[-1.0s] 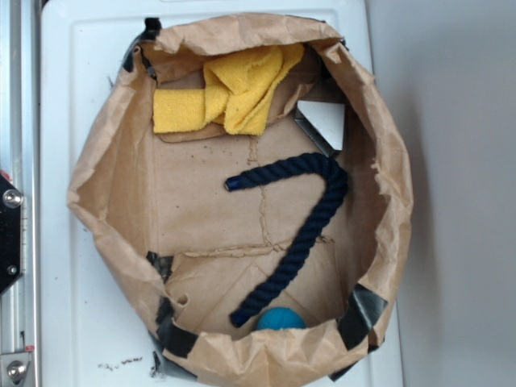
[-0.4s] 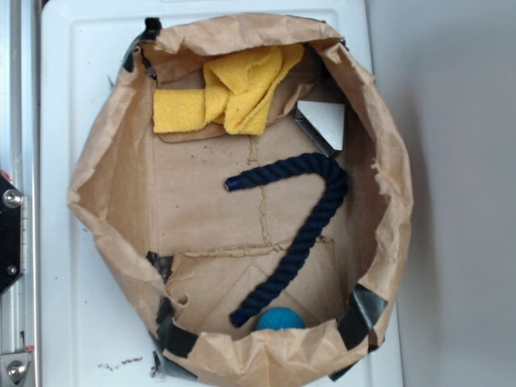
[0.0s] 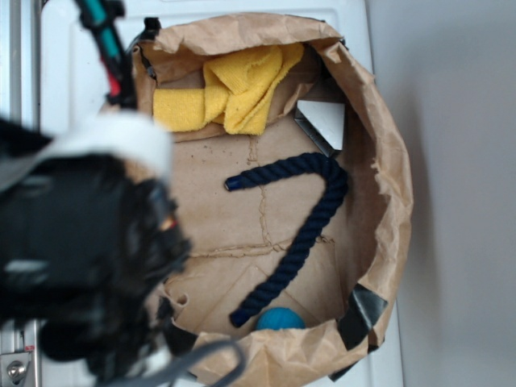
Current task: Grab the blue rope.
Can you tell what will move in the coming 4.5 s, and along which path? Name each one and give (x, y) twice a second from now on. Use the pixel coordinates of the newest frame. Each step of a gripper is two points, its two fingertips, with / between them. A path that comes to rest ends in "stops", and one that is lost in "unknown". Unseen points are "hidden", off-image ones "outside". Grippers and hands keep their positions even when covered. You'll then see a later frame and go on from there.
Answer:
black robot gripper: (153, 226)/(141, 310) (206, 206)/(197, 290) (245, 192)/(238, 275) (258, 190)/(257, 270) (260, 193)/(270, 270) (269, 211)/(299, 281) (270, 230)/(317, 289) (277, 239)/(321, 285) (298, 256)/(321, 277) (310, 258)/(332, 275)

